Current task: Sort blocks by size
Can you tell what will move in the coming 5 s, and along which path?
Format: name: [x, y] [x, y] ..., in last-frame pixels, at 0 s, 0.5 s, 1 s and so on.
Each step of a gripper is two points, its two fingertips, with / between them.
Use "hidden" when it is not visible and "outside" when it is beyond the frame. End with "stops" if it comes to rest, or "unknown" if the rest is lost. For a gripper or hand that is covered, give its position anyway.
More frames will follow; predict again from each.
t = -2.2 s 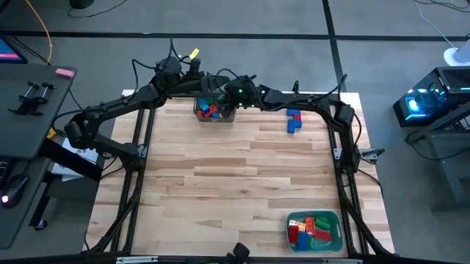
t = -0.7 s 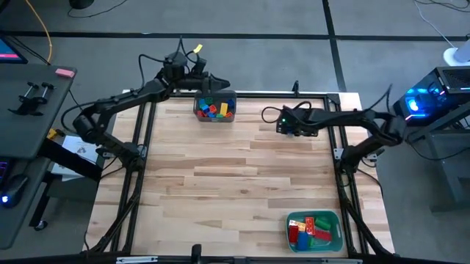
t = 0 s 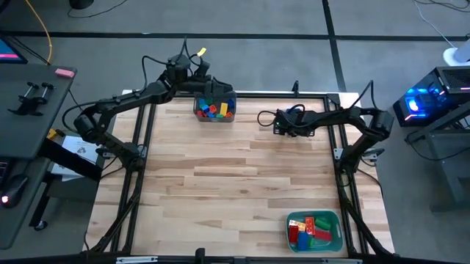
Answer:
long blue block: hidden hidden [295, 123] [295, 123] [295, 123] [295, 123] [295, 123] [294, 123] [293, 123] [292, 122] [283, 134]
robot's left gripper: [231, 87]/[232, 89] [231, 87]/[230, 89] [219, 74]/[212, 77] [219, 74]/[213, 77] [221, 73]/[214, 77] [239, 89]/[239, 92] [248, 107]/[249, 108] [250, 110]/[250, 111] stops
robot's right gripper: [285, 129]/[297, 130] [280, 130]/[286, 130] [234, 104]/[239, 103] [218, 105]/[228, 99] [244, 115]/[254, 104] [286, 124]/[301, 123] [292, 117]/[299, 119] [295, 119]/[295, 119] [295, 122]/[295, 122] [296, 122]/[296, 122] [289, 126]/[289, 126]

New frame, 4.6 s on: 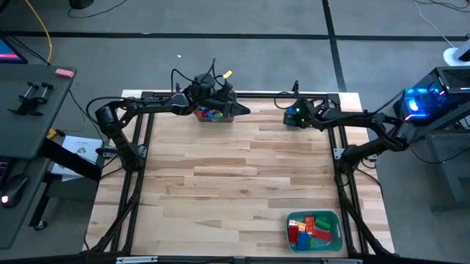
long blue block: [292, 122] [281, 137] [274, 149] [275, 152] [277, 153] hidden hidden [295, 215] [299, 238] [298, 244] [298, 244]
robot's left gripper: [249, 111]/[250, 113] [249, 111]/[250, 113] [249, 111]/[250, 112] [249, 110]/[250, 112] [249, 111]/[250, 112] [248, 108]/[249, 109] [244, 100]/[245, 100] [245, 104]/[246, 105] stops
robot's right gripper: [296, 122]/[296, 122] [285, 131]/[285, 131] [275, 146]/[275, 146] [270, 147]/[272, 142] [278, 157]/[273, 145] [281, 155]/[277, 148] [286, 153]/[286, 147] [296, 203]/[296, 197] [308, 241]/[309, 230] [293, 194]/[300, 183] [297, 113]/[310, 114]

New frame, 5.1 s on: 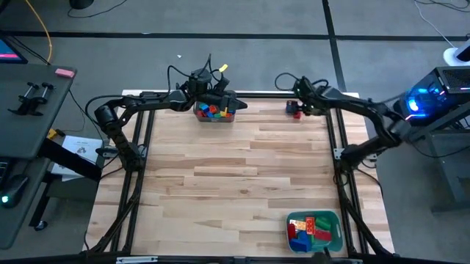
small red block: [297, 114] [297, 117] [297, 116] hidden [234, 106] [224, 109] [222, 111] stops
robot's left gripper: [246, 106]/[247, 107] [246, 106]/[247, 107] [247, 104]/[248, 104] [222, 67]/[215, 69] [237, 78]/[231, 79] [237, 81]/[231, 82] [235, 81]/[229, 83] [232, 74]/[226, 76] stops
robot's right gripper: [294, 112]/[307, 113] [292, 117]/[304, 116] [294, 118]/[300, 117] [278, 112]/[283, 111] [233, 109]/[237, 108] [220, 103]/[227, 100] [248, 101]/[257, 94] [295, 108]/[303, 99] [295, 106]/[295, 106] [293, 110]/[293, 110] [295, 107]/[295, 107]

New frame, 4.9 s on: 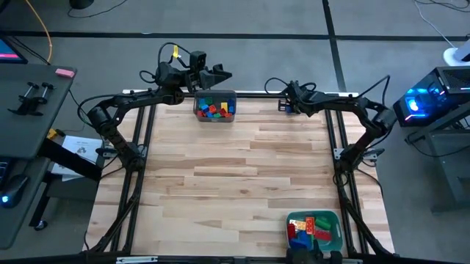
long blue block: [292, 109] [285, 114] [263, 144] [267, 174] [280, 176] hidden [278, 177] [278, 179] [265, 169] [249, 157] [236, 139]
robot's left gripper: [231, 76]/[226, 78] [231, 76]/[226, 78] [234, 82]/[228, 84] [256, 117]/[251, 119] [249, 115]/[243, 115] [235, 146]/[227, 146] [251, 140]/[253, 143] [235, 133]/[241, 137] [232, 136]/[236, 143] [193, 115]/[197, 123] [189, 113]/[193, 120]
robot's right gripper: [294, 107]/[294, 107] [289, 110]/[289, 110] [262, 141]/[262, 141] [268, 175]/[268, 175] [267, 168]/[267, 168] [278, 201]/[280, 194] [288, 183]/[285, 172] [286, 178]/[279, 169] [284, 181]/[277, 173] [264, 168]/[261, 162] [214, 110]/[217, 106]

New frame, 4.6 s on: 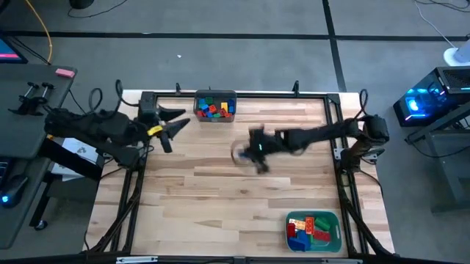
long blue block: [245, 155] [234, 135] [223, 116] [219, 108] stops
robot's left gripper: [188, 112]/[191, 119] [190, 115]/[193, 123] [186, 116]/[188, 124] [194, 89]/[201, 94] [193, 57]/[201, 61] [190, 55]/[199, 58] [191, 56]/[200, 59] [191, 56]/[199, 59] [191, 56]/[200, 59] [203, 104]/[210, 109] [201, 148]/[201, 151]
robot's right gripper: [249, 158]/[248, 152] [212, 106]/[215, 102] [213, 107]/[223, 96] [255, 133]/[263, 119] [288, 161]/[301, 150] [291, 175]/[301, 161] [292, 176]/[301, 161] [290, 176]/[300, 161] [289, 177]/[298, 162] [288, 173]/[297, 158] [286, 169]/[292, 160]

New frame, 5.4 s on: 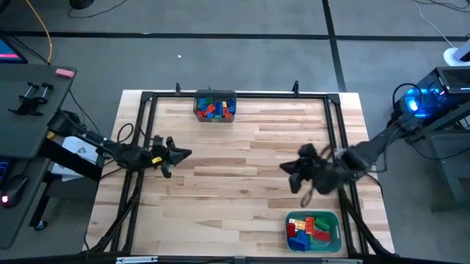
robot's left gripper: [192, 153]/[192, 153] [192, 149]/[192, 149] [192, 149]/[192, 149] [190, 148]/[190, 148] [184, 139]/[184, 139] [181, 133]/[181, 133] stops
robot's right gripper: [281, 165]/[281, 165] [263, 146]/[263, 146] [283, 147]/[283, 147] [284, 153]/[284, 153] [290, 162]/[290, 162] [295, 159]/[295, 158] stops

